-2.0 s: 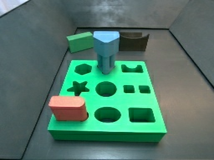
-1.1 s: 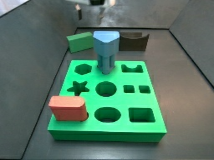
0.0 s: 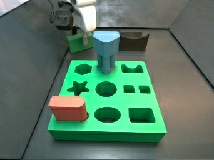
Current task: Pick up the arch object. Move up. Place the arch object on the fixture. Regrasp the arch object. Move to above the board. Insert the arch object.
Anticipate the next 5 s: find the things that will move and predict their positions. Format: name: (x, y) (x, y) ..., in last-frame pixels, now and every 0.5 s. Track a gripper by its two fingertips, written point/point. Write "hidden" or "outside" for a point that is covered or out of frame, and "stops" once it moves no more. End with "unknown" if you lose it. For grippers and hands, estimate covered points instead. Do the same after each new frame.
green arch block: (81, 42) (81, 42) (81, 42) (80, 41) (80, 40) (79, 33) (77, 19) (79, 8) (86, 3) (95, 2) (107, 2)
gripper: (86, 44)/(76, 37) (88, 51)/(81, 42) (87, 50)/(83, 45) (87, 49)/(83, 45) (86, 50)/(83, 46) (85, 41)/(82, 37) (85, 29)/(81, 25) (83, 13)/(79, 10) (89, 6)/(84, 4) (105, 6)/(96, 5) (116, 6)/(106, 6)

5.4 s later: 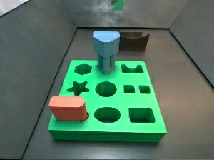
green arch block: (117, 2) (125, 0) (130, 1) (133, 7) (132, 23) (132, 29) stops
gripper: (123, 4)/(113, 4) (129, 2)/(120, 2) (137, 2)/(127, 2) (137, 14)/(127, 14) (135, 33)/(127, 33) (136, 39)/(128, 39) (142, 38)/(123, 38) (145, 24)/(125, 24) (149, 11)/(127, 10) (154, 2)/outside (153, 2)/outside

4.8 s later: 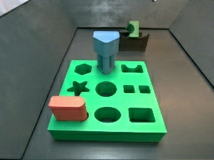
green arch block: (132, 29) (132, 29) (132, 29) (132, 29) (132, 29) (132, 29) (132, 29) (132, 29) (135, 19) (138, 9) (140, 1)
gripper: (153, 2)/outside (152, 1)/outside outside outside outside (145, 9)/(123, 8) (142, 25)/(122, 25) (141, 36)/(122, 36) (139, 26)/(130, 26) (144, 10)/(134, 11) outside

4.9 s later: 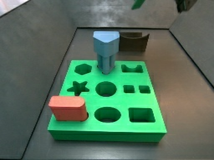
green arch block: (140, 1) hidden hidden hidden hidden hidden hidden hidden (126, 0) (135, 3) (145, 7)

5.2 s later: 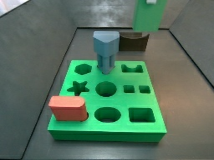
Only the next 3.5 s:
green arch block: (149, 9) (146, 24) (145, 38) (140, 48) (135, 52) (135, 57) (134, 63) (134, 67)
gripper: (152, 4)/outside (151, 23)/(149, 18) (145, 41)/(144, 34) (142, 50)/(141, 43) (137, 55)/(136, 48) (137, 58)/(136, 51) (135, 67)/(135, 60) (135, 71)/(134, 63)

